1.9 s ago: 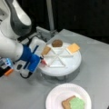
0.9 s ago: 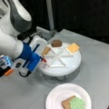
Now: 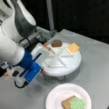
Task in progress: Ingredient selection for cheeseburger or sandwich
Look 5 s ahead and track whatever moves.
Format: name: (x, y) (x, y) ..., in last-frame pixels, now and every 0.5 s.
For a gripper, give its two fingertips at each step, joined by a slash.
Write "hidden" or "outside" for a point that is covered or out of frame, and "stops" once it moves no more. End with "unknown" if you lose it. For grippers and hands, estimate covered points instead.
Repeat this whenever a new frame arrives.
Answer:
red tomato slice: (41, 71) (50, 83) hidden hidden hidden hidden hidden hidden hidden hidden hidden
robot gripper: (43, 69)/(40, 72) (53, 80)/(50, 83) (67, 91)/(64, 94) (73, 97)/(71, 100) (73, 99)/(71, 102) (71, 101)/(69, 104) (69, 103)/(67, 106) (68, 104)/(66, 107) (70, 102)/(68, 105) (74, 100)/(71, 104) (75, 99)/(70, 106)

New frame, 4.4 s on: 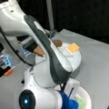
robot gripper: (73, 101)/(71, 104) (75, 99)/(70, 105) (77, 98)/(69, 107) (79, 96)/(68, 107) (77, 96)/(66, 107) (77, 96)/(64, 107) (76, 94)/(63, 105) (72, 90)/(60, 101) (71, 86)/(59, 98) (70, 82)/(58, 94) (69, 77)/(57, 88)

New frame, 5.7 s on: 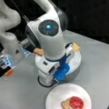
brown bread slice: (42, 50) (42, 50) (42, 50) (42, 50) (42, 50) (42, 50) (42, 50) (42, 50) (42, 50) (41, 51) (40, 53)
yellow cheese slice: (73, 48) (73, 48) (73, 48) (73, 48) (73, 48) (73, 48) (73, 48) (73, 48) (73, 48) (72, 47) (71, 46)
robot gripper: (65, 66)/(53, 76) (62, 59)/(50, 69) (61, 54)/(49, 62) (61, 51)/(50, 59) (62, 50)/(52, 59) (62, 50)/(54, 58) (61, 52)/(55, 57) (60, 54)/(57, 57) (59, 54)/(57, 56) stops

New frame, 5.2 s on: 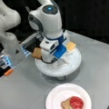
brown bread slice: (40, 53) (40, 53) (40, 53) (39, 55) (39, 56) (39, 57) stops
yellow cheese slice: (70, 46) (70, 46) (70, 46) (68, 45) (67, 45) (66, 45) (66, 45) (66, 45) hidden hidden hidden
robot gripper: (59, 54)/(57, 57) (59, 54)/(57, 57) (59, 54)/(57, 57) (59, 54)/(57, 57) (59, 54)/(57, 57) (59, 54)/(58, 57) (59, 52)/(57, 58) (60, 49)/(57, 58) (60, 47)/(58, 58) (60, 49)/(58, 57) (59, 52)/(59, 56)

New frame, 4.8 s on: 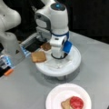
brown bread slice: (39, 57) (39, 57) (40, 53) (41, 52) (41, 51) stops
round brown patty: (46, 46) (46, 46) (51, 44) hidden hidden hidden hidden hidden hidden hidden hidden
yellow cheese slice: hidden hidden (70, 46) (71, 47) (72, 47) stops
robot gripper: (60, 52)/(59, 56) (59, 53)/(59, 56) (59, 53)/(58, 56) (59, 51)/(56, 57) (59, 48)/(55, 58) (59, 47)/(54, 57) (59, 45)/(54, 55) (60, 47)/(54, 57) (60, 49)/(53, 59) (59, 50)/(52, 58) (57, 52)/(53, 57)

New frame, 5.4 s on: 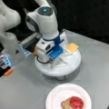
brown bread slice: (41, 51) (40, 53) (39, 56) (39, 58) (39, 60) (39, 62) (41, 64) (42, 66) (43, 66) (43, 66) (44, 67)
round brown patty: hidden hidden hidden hidden hidden (43, 49) (41, 51) (40, 53) (39, 53) (39, 54) (39, 54)
yellow cheese slice: (73, 48) (70, 47) (68, 46) (65, 45) (63, 44) (61, 44) hidden hidden hidden hidden hidden
robot gripper: (56, 54)/(53, 57) (55, 55)/(53, 57) (55, 55)/(53, 58) (54, 56)/(53, 59) (54, 56)/(54, 59) (55, 56)/(55, 59) (55, 55)/(56, 58) (56, 55)/(57, 58) (56, 55)/(58, 57) (56, 54)/(59, 57) (56, 53)/(59, 57)

